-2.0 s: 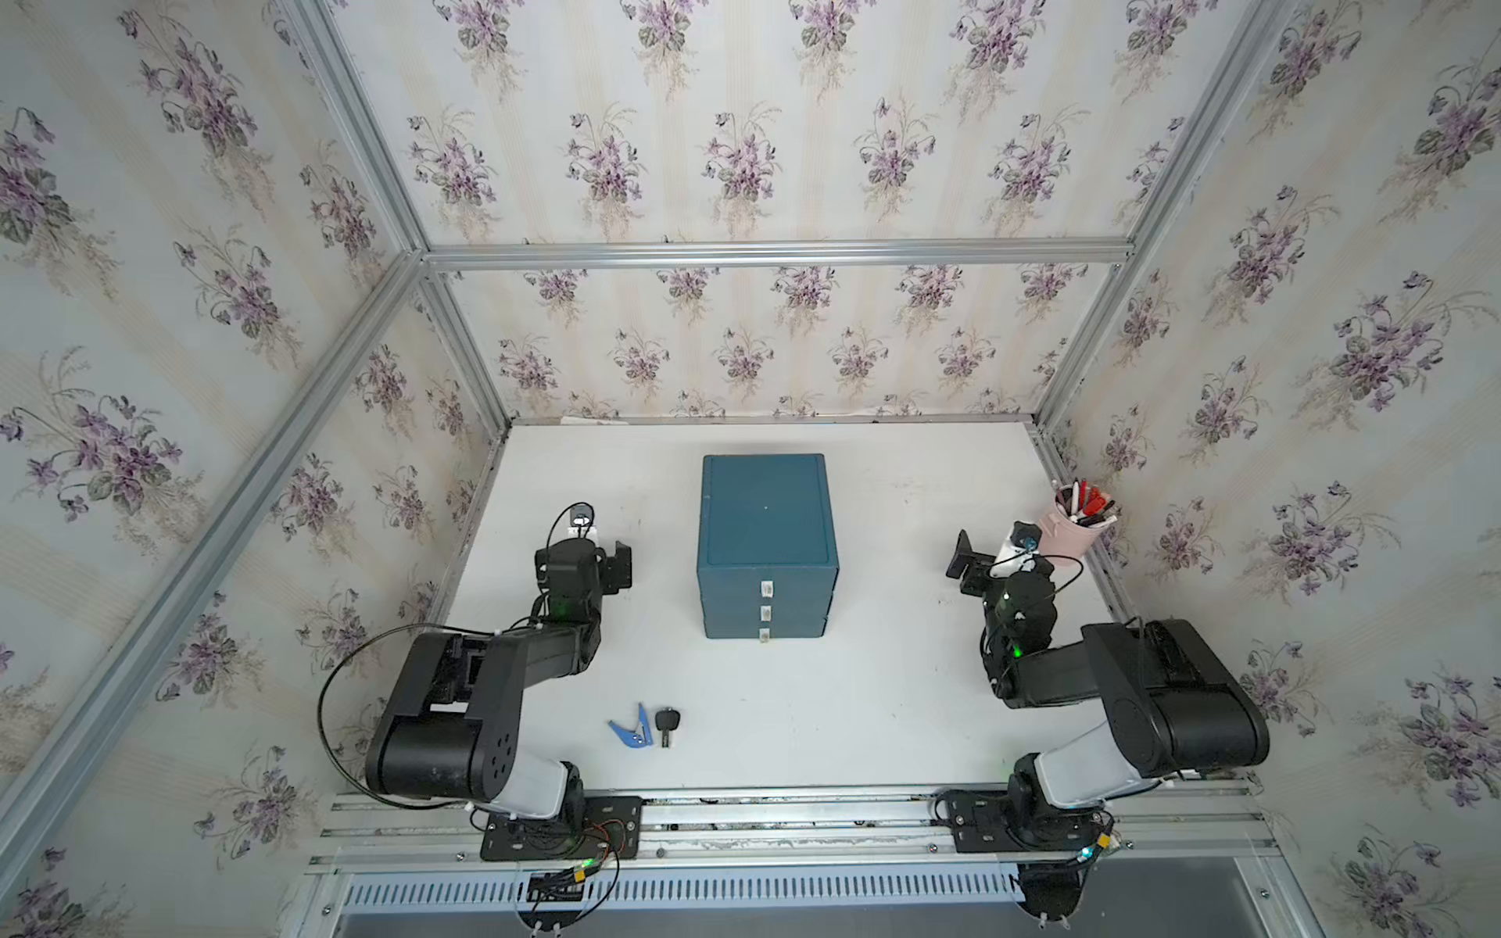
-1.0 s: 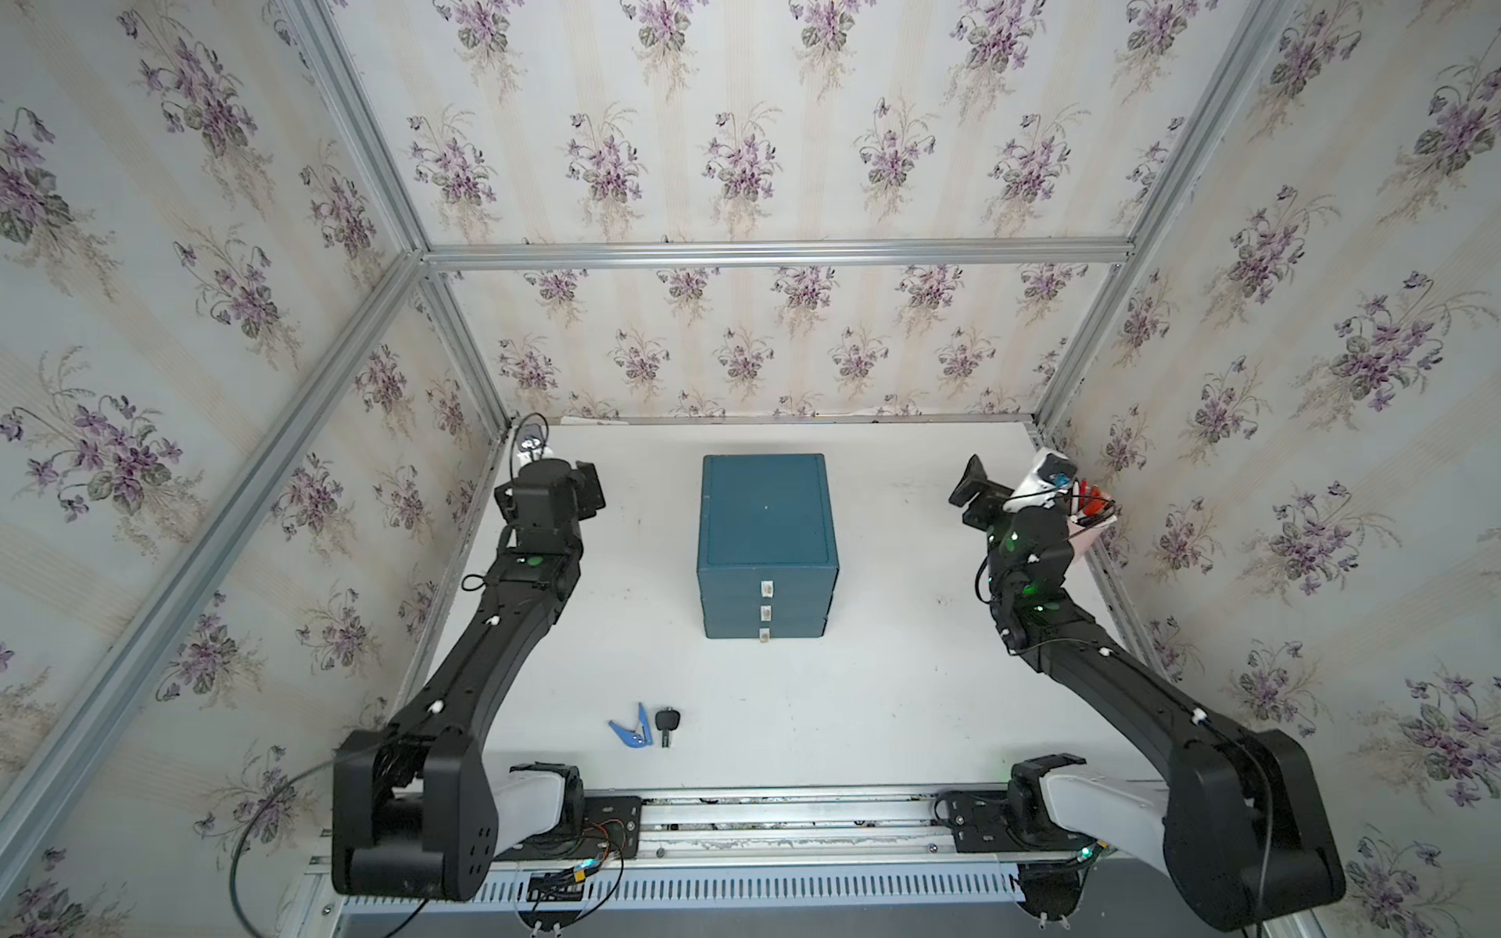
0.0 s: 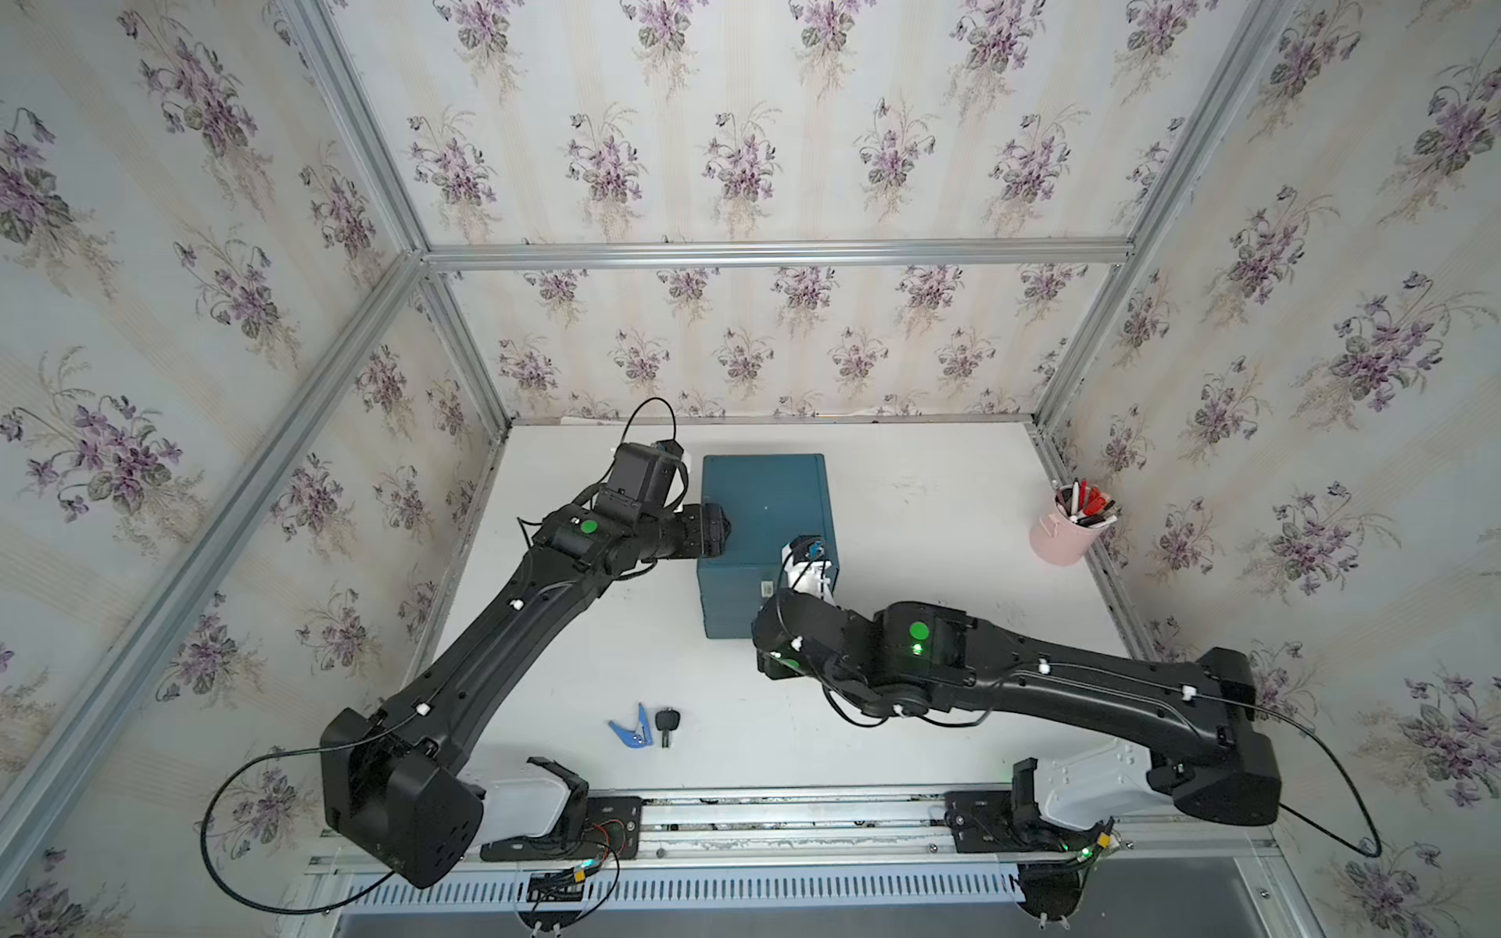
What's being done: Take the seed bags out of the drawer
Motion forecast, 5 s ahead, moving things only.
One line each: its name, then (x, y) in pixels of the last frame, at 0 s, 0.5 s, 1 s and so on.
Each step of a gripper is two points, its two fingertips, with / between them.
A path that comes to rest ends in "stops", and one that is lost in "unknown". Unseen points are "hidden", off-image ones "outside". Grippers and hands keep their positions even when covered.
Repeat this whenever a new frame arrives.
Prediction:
pink flower seed bag: hidden hidden hidden hidden hidden hidden hidden (755, 523) (755, 546) stops
robot's left gripper: (681, 529)/(729, 526) (696, 527)/(734, 526) (709, 520)/(741, 521) (714, 517)/(747, 517) (680, 525)/(724, 525) (687, 532)/(731, 529) (700, 534)/(739, 529) stops
robot's right gripper: (754, 625)/(793, 619) (750, 591)/(776, 592) (759, 581)/(776, 582) (775, 577)/(777, 577) (785, 569)/(787, 570) (773, 564)/(775, 564) (773, 563)/(774, 563) (782, 578)/(783, 578) (781, 616)/(782, 616) (781, 632)/(782, 632) (779, 645)/(836, 638)

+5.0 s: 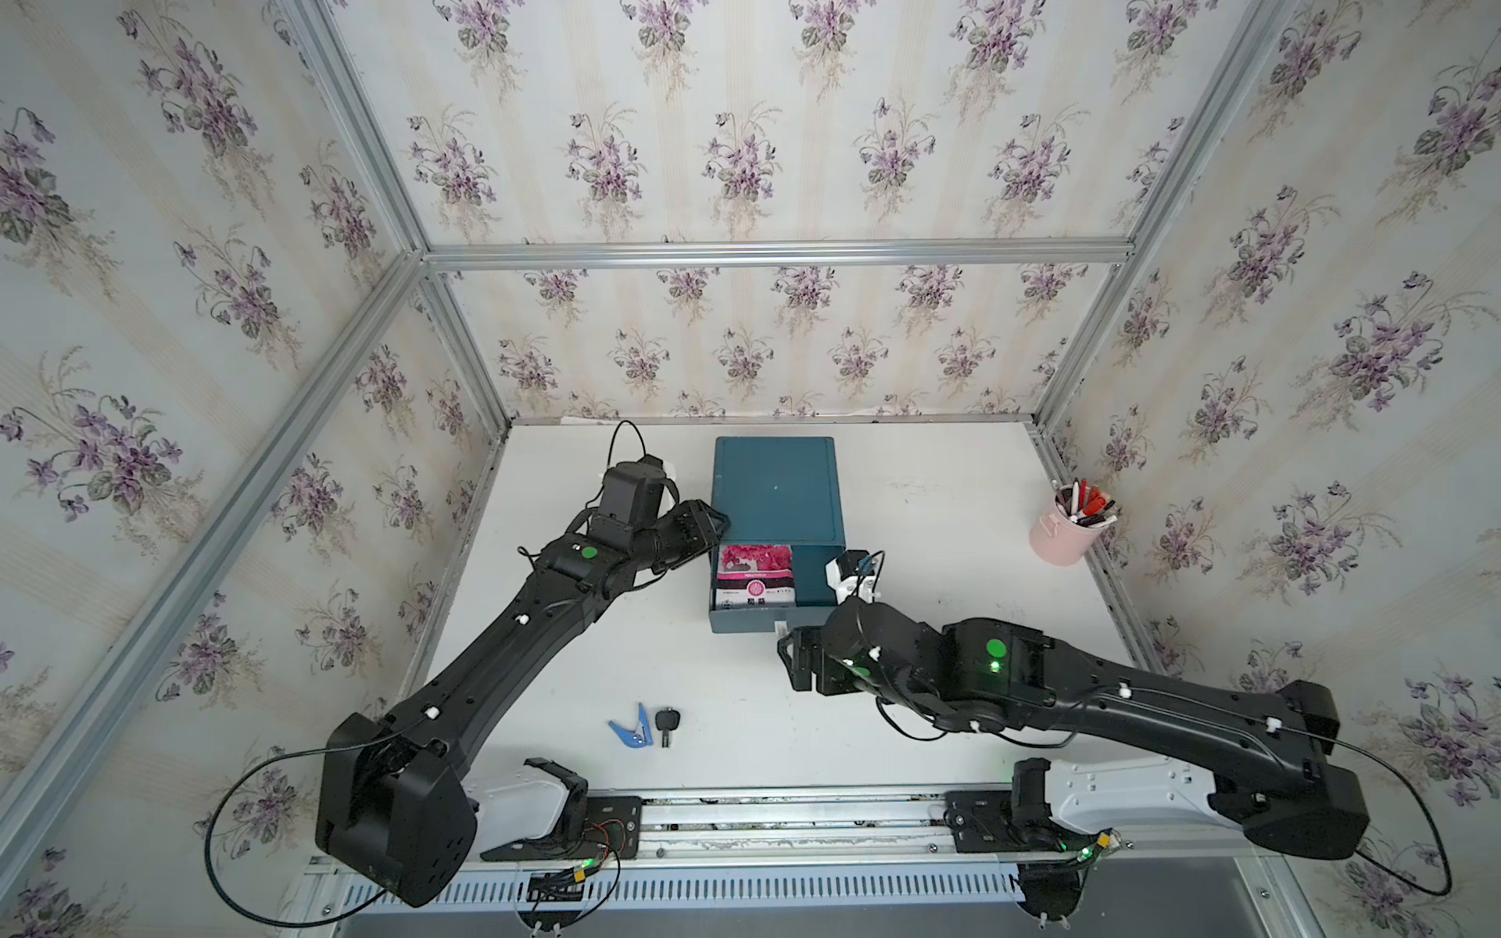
teal top drawer: (781, 567) (781, 567) (781, 567) (781, 569) (777, 585) (786, 607) (786, 610) stops
pink flower seed bag: (755, 558) (755, 558) (755, 558) (755, 559) (753, 576) (758, 600) stops
robot's left gripper: (704, 535)/(726, 523) (707, 536)/(729, 524) (700, 546)/(729, 530) (686, 557)/(721, 545) (690, 578)/(727, 574) (691, 595)/(724, 595) (684, 594)/(716, 594) (693, 598)/(723, 597) (700, 613)/(726, 612) stops
robot's right gripper: (779, 645)/(836, 638) (883, 558)/(935, 569) (845, 569)/(882, 570) (835, 570)/(857, 570) (843, 595)/(844, 594) (833, 608)/(861, 607) (790, 598)/(833, 592) (767, 589)/(812, 588) (758, 583)/(794, 584) (766, 582)/(767, 582) (768, 572)/(769, 572)

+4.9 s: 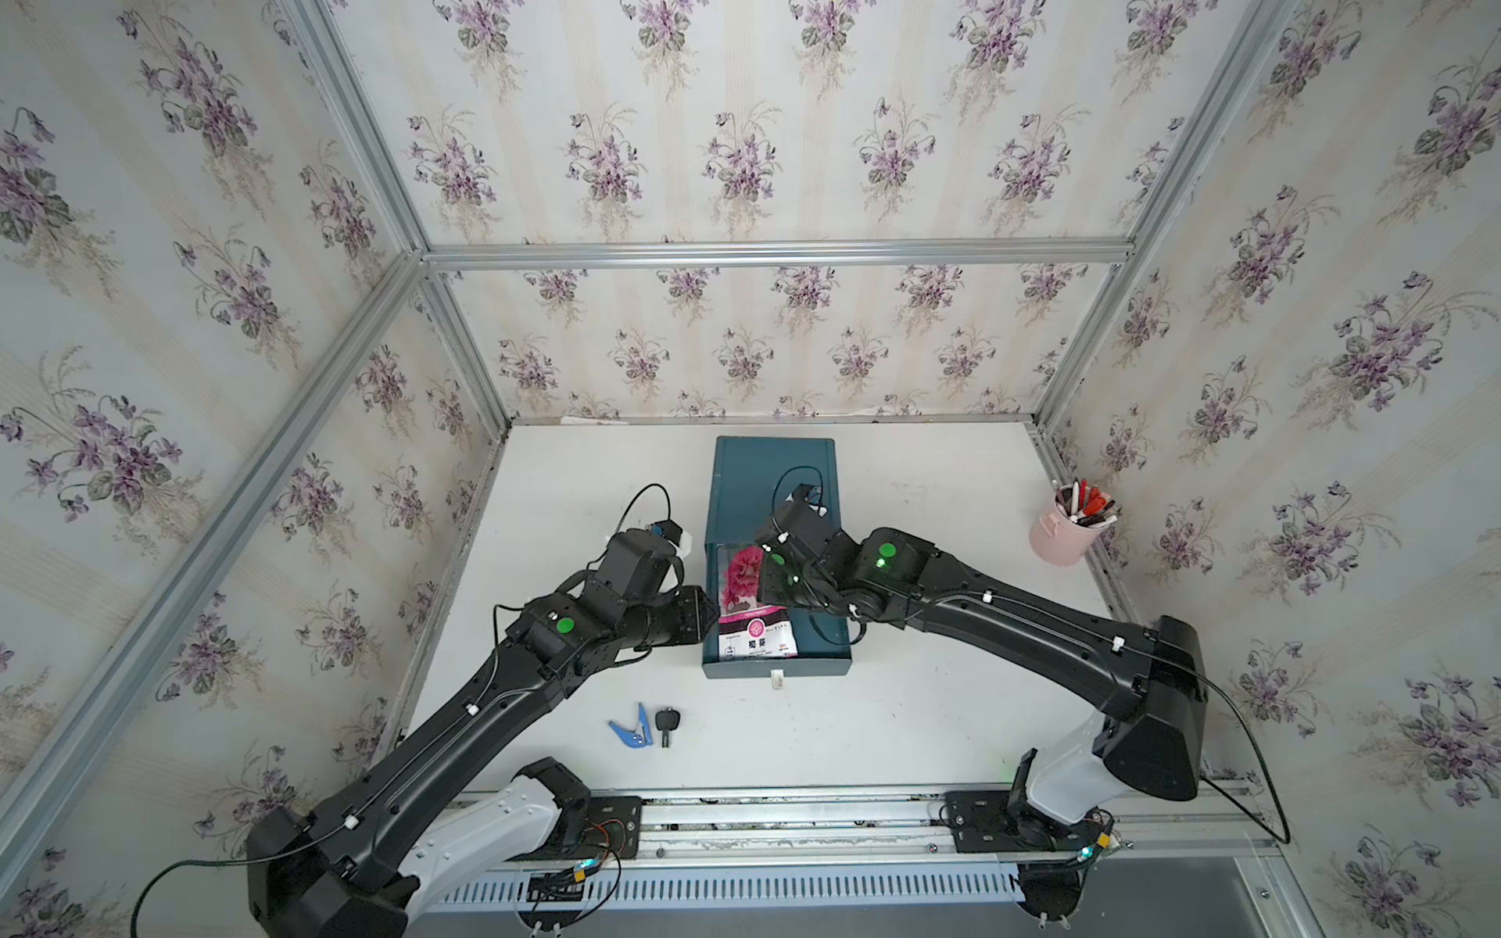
teal top drawer: (776, 610) (764, 609) (761, 600) (758, 602) (763, 603) (765, 603) (765, 603) (776, 575) (782, 528) (781, 515) (781, 514)
pink flower seed bag: (753, 603) (740, 597) (821, 541) (925, 622) (940, 649) stops
robot's left gripper: (706, 611)/(718, 610) (699, 603)/(702, 602) (694, 600)/(697, 599) (691, 599)/(693, 599) (695, 600)/(698, 600) (685, 595)/(722, 586) (668, 529)/(721, 525) (709, 513)/(741, 512) stops
robot's right gripper: (769, 574)/(771, 574) (746, 569)/(747, 569) (794, 531)/(795, 531) (986, 610)/(987, 610) (963, 597)/(1003, 623) (817, 685)/(855, 668) (761, 717)/(798, 701) (750, 658)/(783, 650) (763, 581)/(791, 577) (761, 558)/(786, 556) (794, 609)/(816, 615)

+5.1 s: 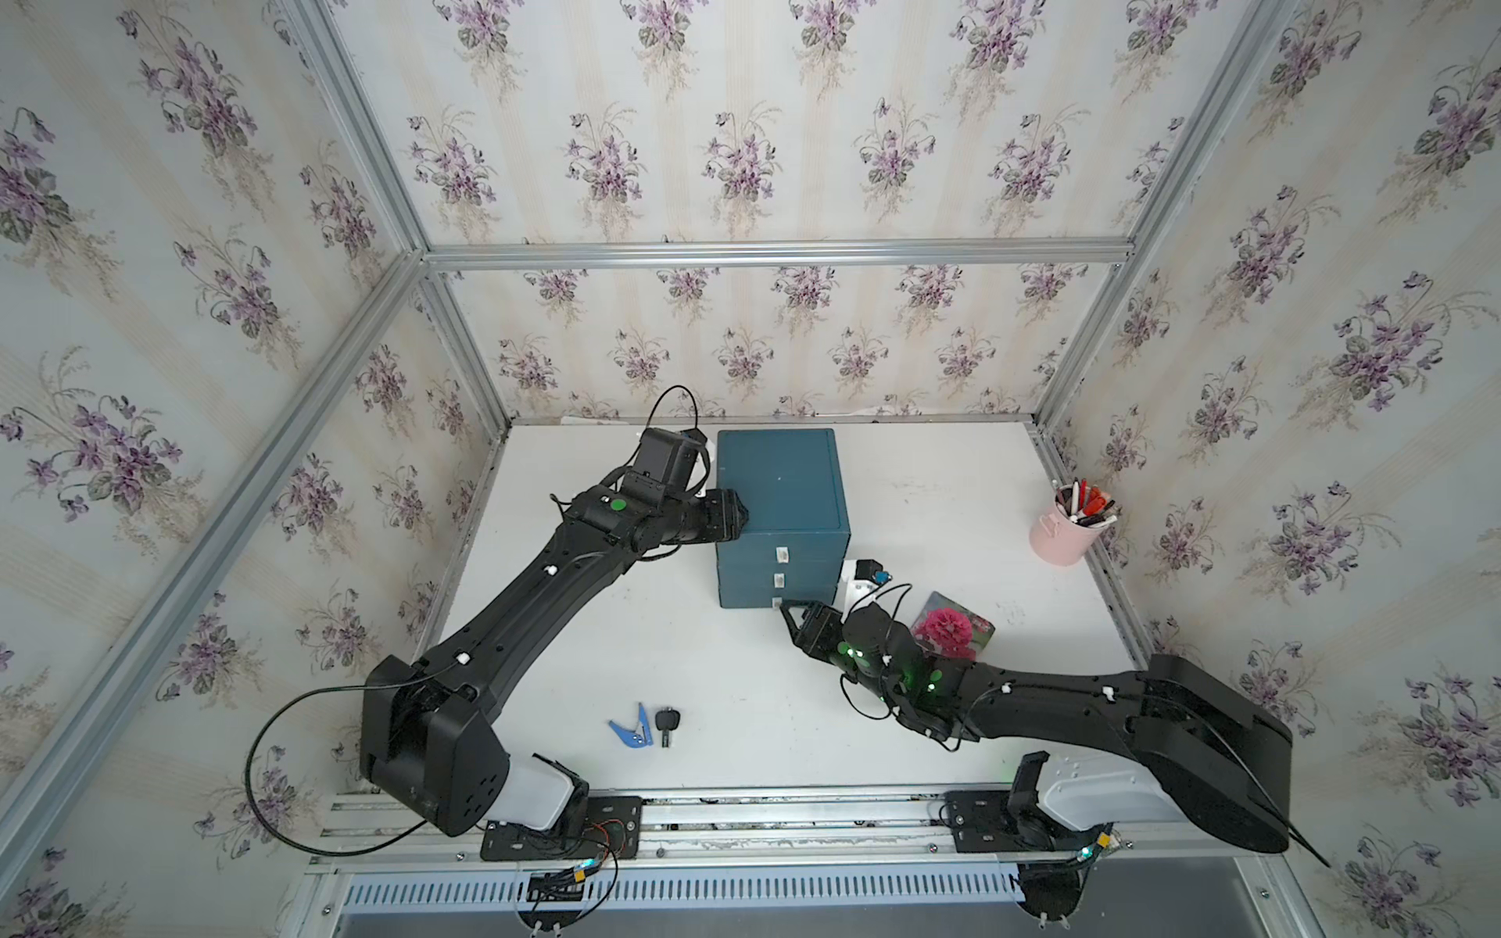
teal middle drawer: (779, 542) (779, 539) (779, 537) (774, 535) (779, 535) (781, 532) (781, 539) (784, 579) (786, 605) stops
robot's right gripper: (783, 604)/(803, 611) (772, 579)/(786, 589) (781, 577)/(791, 585) (775, 570)/(783, 576) (766, 577)/(773, 582) (779, 574)/(785, 579) (782, 577)/(783, 578) (784, 637)/(785, 638) (772, 667)/(798, 669) (784, 597)/(830, 600) (771, 598)/(811, 597)

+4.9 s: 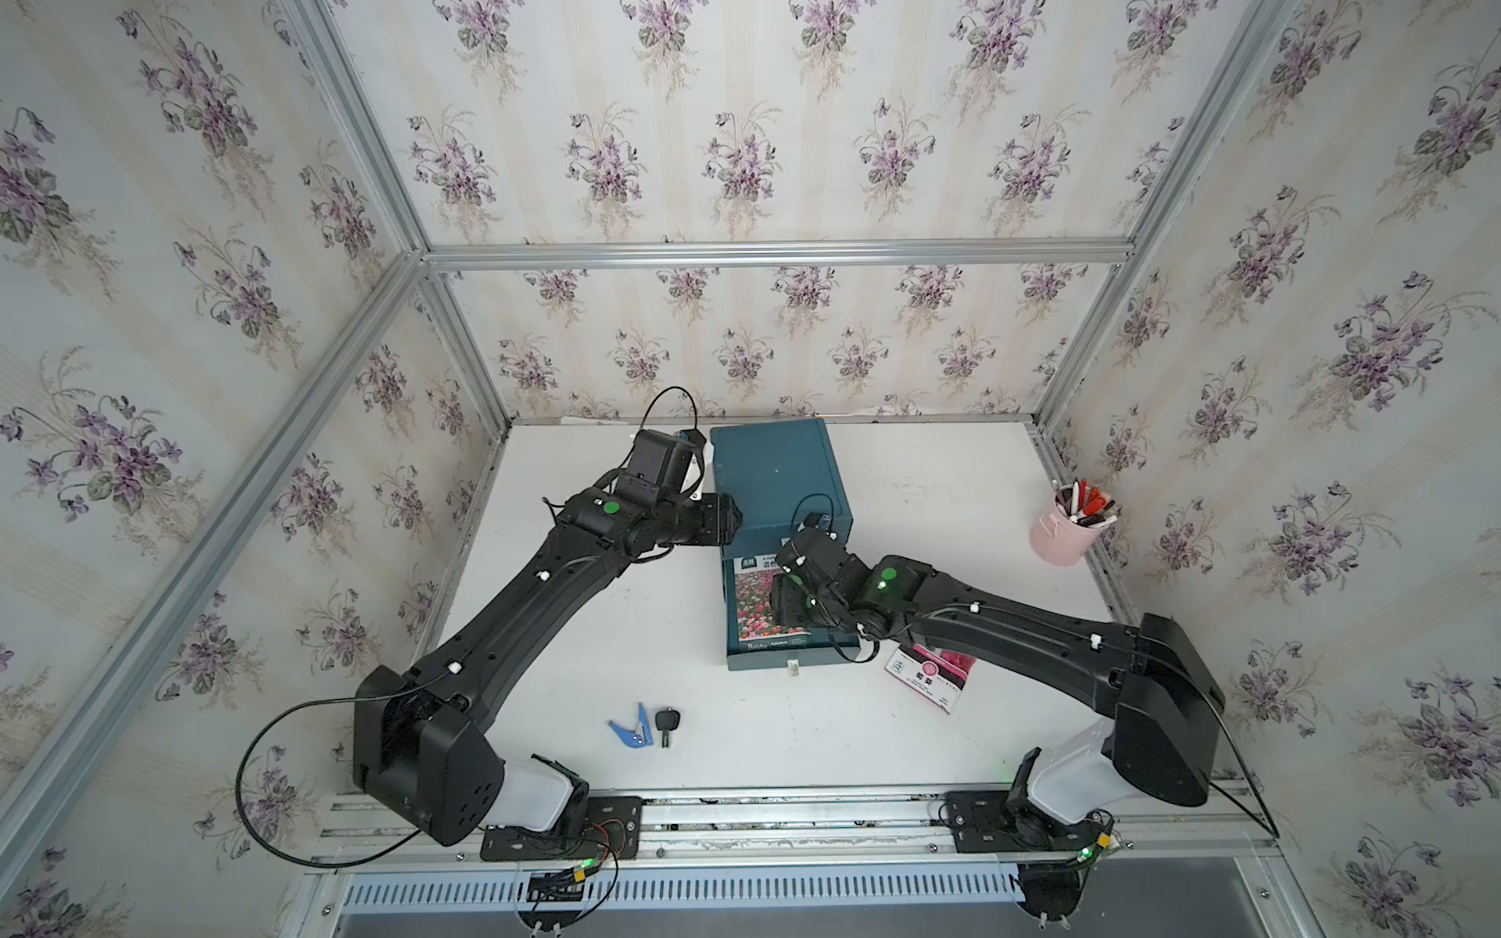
teal middle drawer: (786, 605) (791, 601) (795, 598) (795, 598) (795, 598) (795, 598) (795, 598) (795, 598) (789, 564) (783, 532) (780, 523)
multicolour flower seed bag: (769, 600) (765, 599) (772, 592) (819, 564) (866, 563) (916, 604) (946, 628) stops
robot's left gripper: (707, 519)/(741, 519) (711, 517)/(745, 517) (713, 517)/(746, 517) (713, 515)/(744, 516) (709, 514)/(740, 515) (691, 517)/(734, 516) (691, 510)/(734, 502) (697, 489)/(738, 484) (713, 477)/(738, 477) stops
robot's right gripper: (771, 597)/(812, 596) (771, 599)/(803, 600) (772, 587)/(773, 587) (777, 575)/(778, 575) (951, 545)/(952, 545) (956, 608)/(957, 608) (887, 594)/(925, 601) (832, 676)/(857, 673) (808, 599)/(823, 599) (789, 553)/(804, 552) (781, 549)/(819, 546)

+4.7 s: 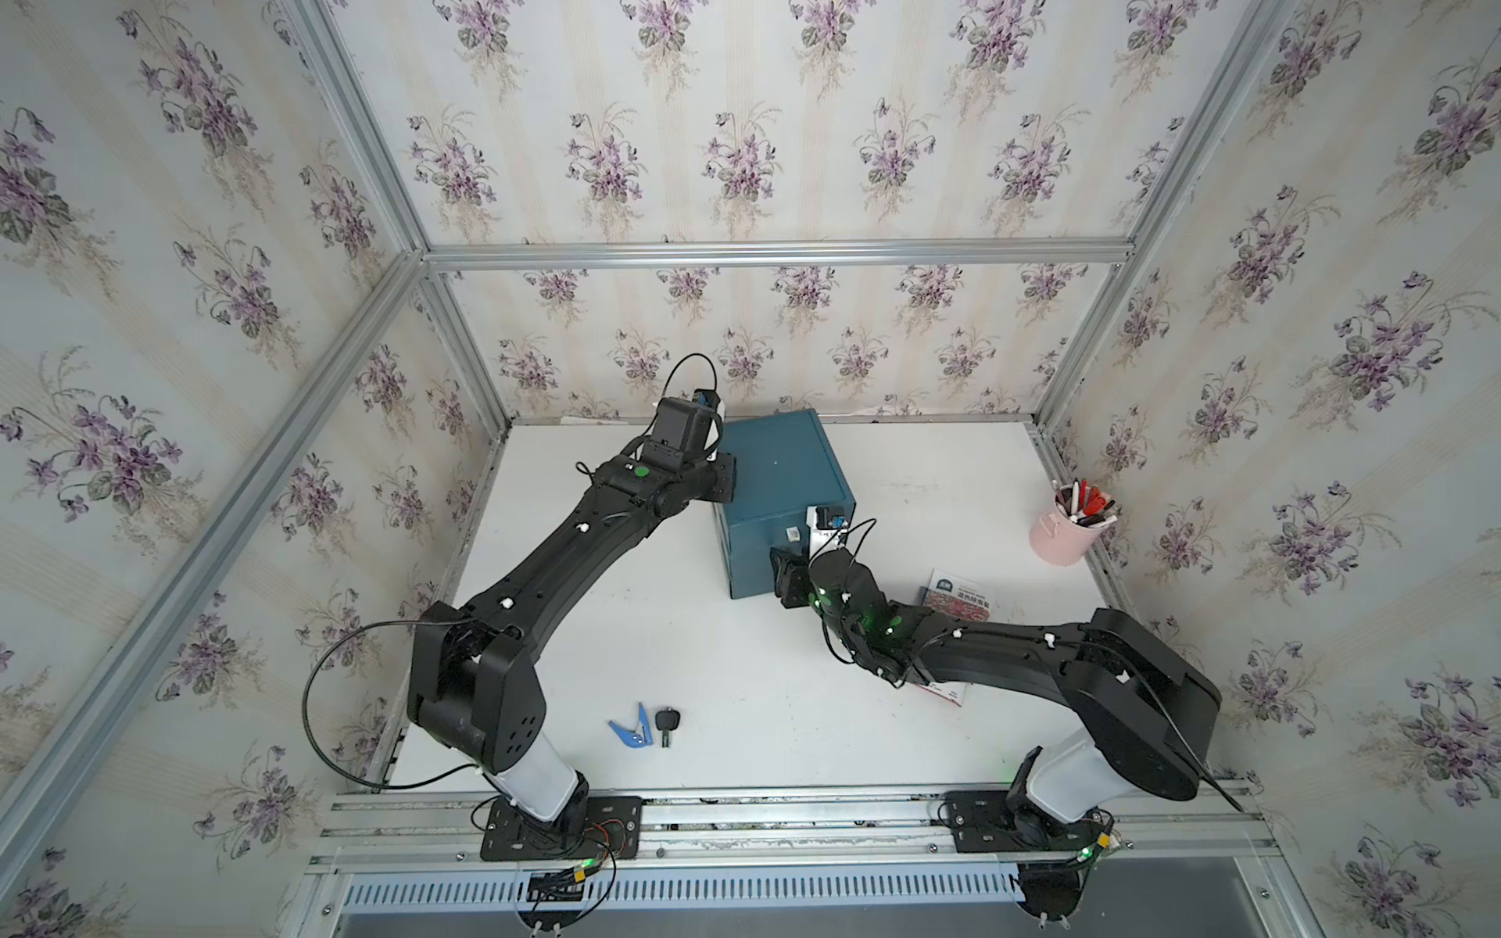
teal top drawer: (781, 495) (780, 496) (779, 496) (778, 502) (772, 528) stops
teal middle drawer: (781, 523) (780, 524) (779, 525) (778, 530) (772, 553) stops
teal bottom drawer: (781, 546) (780, 547) (779, 548) (778, 553) (772, 577) (772, 577) (772, 577) (772, 577) (772, 575) (773, 573) (775, 594)
robot's left gripper: (716, 474)/(733, 477) (709, 489)/(741, 491) (719, 508)/(753, 506) (720, 514)/(743, 513) (707, 539)/(745, 538) (704, 521)/(741, 517) stops
robot's right gripper: (773, 548)/(802, 545) (807, 539)/(853, 540) (827, 463)/(867, 471) (832, 497)/(841, 499) (810, 527)/(842, 532) (805, 663)/(842, 658) (776, 642)/(793, 646) (771, 629)/(781, 634) (769, 619)/(776, 624) (771, 618)/(776, 623) (775, 632)/(776, 633)

